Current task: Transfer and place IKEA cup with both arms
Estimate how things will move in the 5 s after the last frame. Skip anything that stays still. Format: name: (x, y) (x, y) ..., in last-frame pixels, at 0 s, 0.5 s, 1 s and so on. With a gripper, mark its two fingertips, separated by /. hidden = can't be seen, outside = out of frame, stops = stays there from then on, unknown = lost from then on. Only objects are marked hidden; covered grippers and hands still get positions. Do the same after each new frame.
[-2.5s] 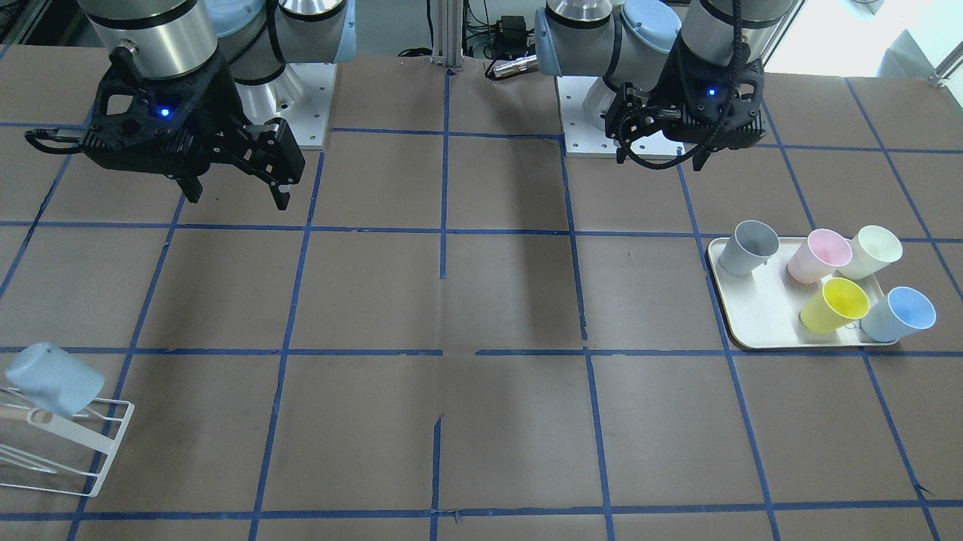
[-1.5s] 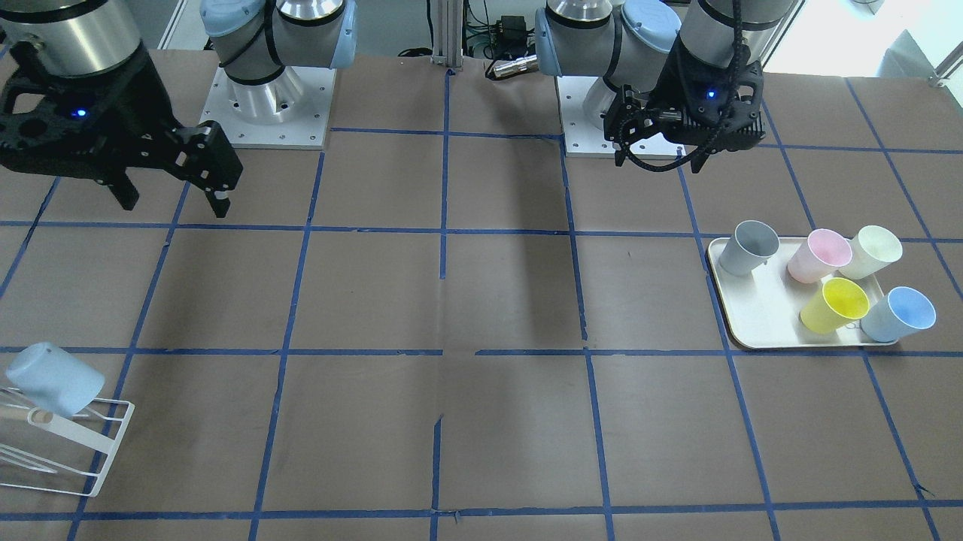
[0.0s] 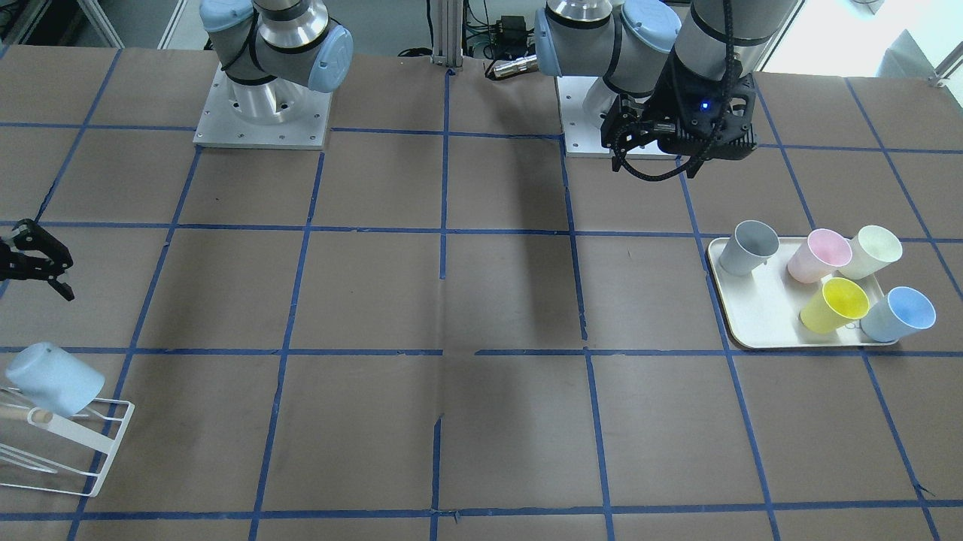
light blue cup: (56, 379) (56, 379) (56, 379) (56, 379) (56, 379) (54, 378) (48, 373) (27, 353) (68, 328) (120, 303) (172, 277)
robot's left gripper: (687, 174)/(619, 168) (688, 173)/(621, 167) (688, 173)/(620, 167) (688, 173)/(621, 167) (688, 172)/(621, 167) (688, 173)/(621, 168) (689, 177)/(622, 171) (676, 189)/(613, 179) (611, 187)/(559, 160) (572, 179)/(541, 141) (534, 184)/(527, 149)
robot's right gripper: (66, 298)/outside (64, 309)/outside (66, 312)/(1, 358) (67, 324)/(2, 371) (71, 336)/(7, 381) (72, 341)/(15, 382) (56, 347)/(9, 380) (27, 327)/outside (49, 283)/outside (109, 267)/(69, 296) (167, 253)/(143, 278)

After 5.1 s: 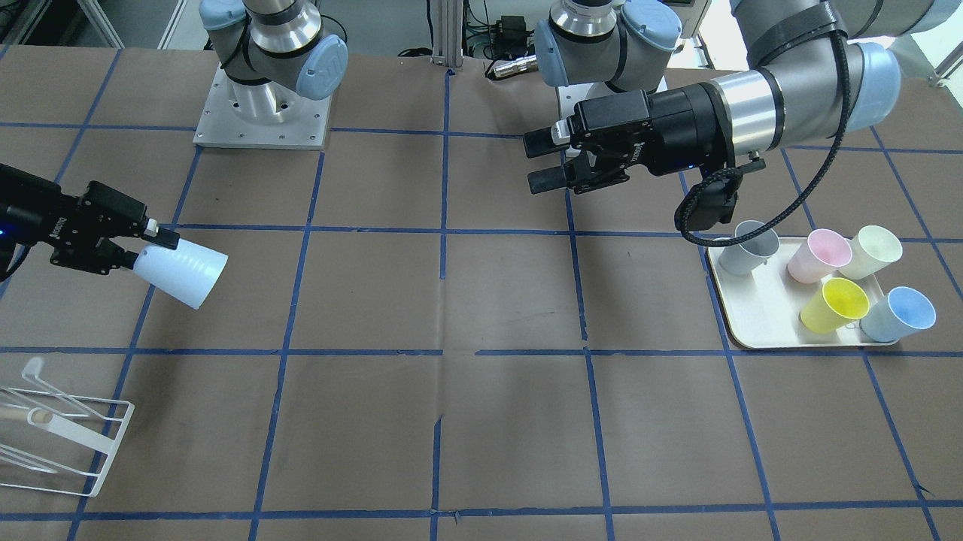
light blue cup: (182, 272) (226, 242) (269, 214) (304, 195) (340, 176) (367, 163) (376, 159) (386, 156) stops
robot's left gripper: (529, 184)/(524, 149) (506, 178)/(501, 145) (485, 168)/(480, 130) (475, 171)/(472, 126) (467, 185)/(467, 134) (433, 174)/(431, 117) (422, 175)/(418, 119) (410, 166)/(404, 112) (397, 152)/(392, 117) (391, 137)/(390, 133) (391, 137)/(391, 134)
robot's right gripper: (175, 247)/(155, 270) (209, 209)/(203, 227) (251, 189)/(252, 208) (299, 170)/(303, 193) (331, 150)/(334, 178) (358, 128)/(359, 158) (373, 122)/(372, 154) stops

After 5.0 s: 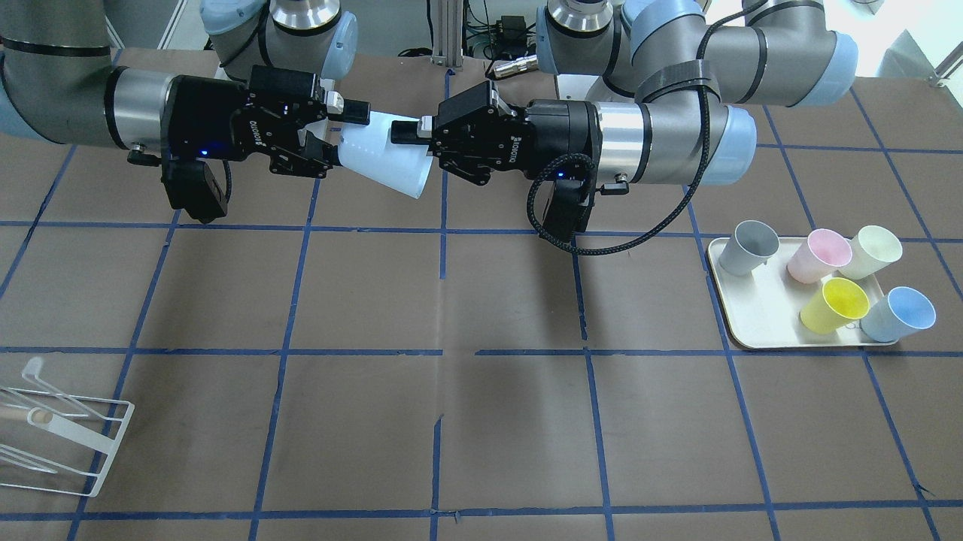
light blue cup: (388, 153) (414, 176) (439, 198) (480, 227) (561, 264) (663, 292) (727, 292) (790, 292) (791, 295) (779, 299) (772, 302)
robot's left gripper: (391, 137)/(391, 134) (394, 136)/(393, 134) (447, 192)/(446, 190) (498, 231)/(497, 229) (560, 272)/(558, 271) (662, 287)/(660, 286) (759, 278)/(756, 277) (783, 287)/(780, 287) (777, 297)/(774, 297) (770, 305)/(767, 305) (767, 307)/(759, 307)
robot's right gripper: (372, 120)/(372, 155) (368, 112)/(367, 158) (368, 112)/(367, 158) (368, 113)/(367, 159) (369, 114)/(358, 157) (354, 142)/(312, 171) (301, 180)/(230, 189) (269, 213)/(189, 209) (266, 223)/(186, 219) (268, 223)/(187, 219) (276, 222)/(197, 219)

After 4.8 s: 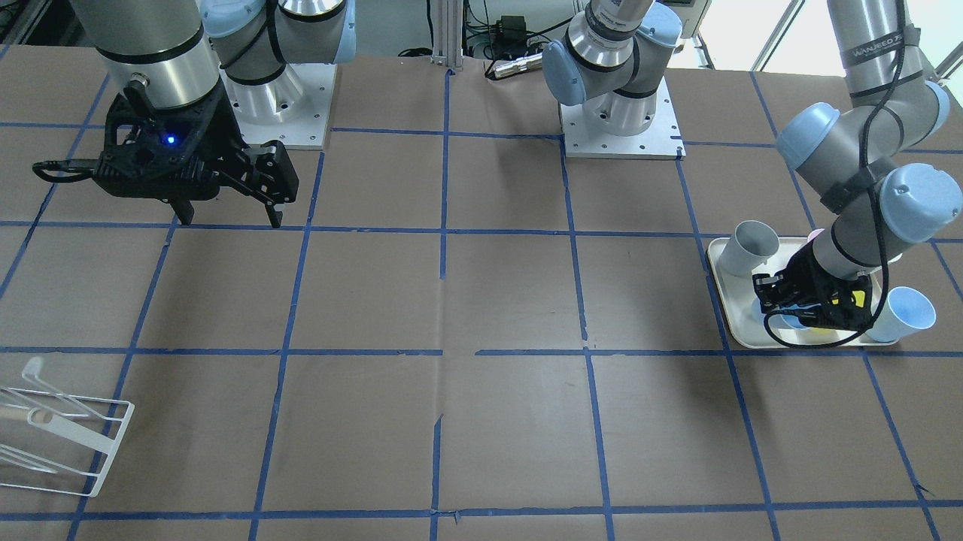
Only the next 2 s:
robot's left gripper: (766, 307)/(762, 307) (776, 299)/(751, 297) (816, 258)/(757, 252) (756, 215)/(688, 208) (692, 182)/(624, 172)

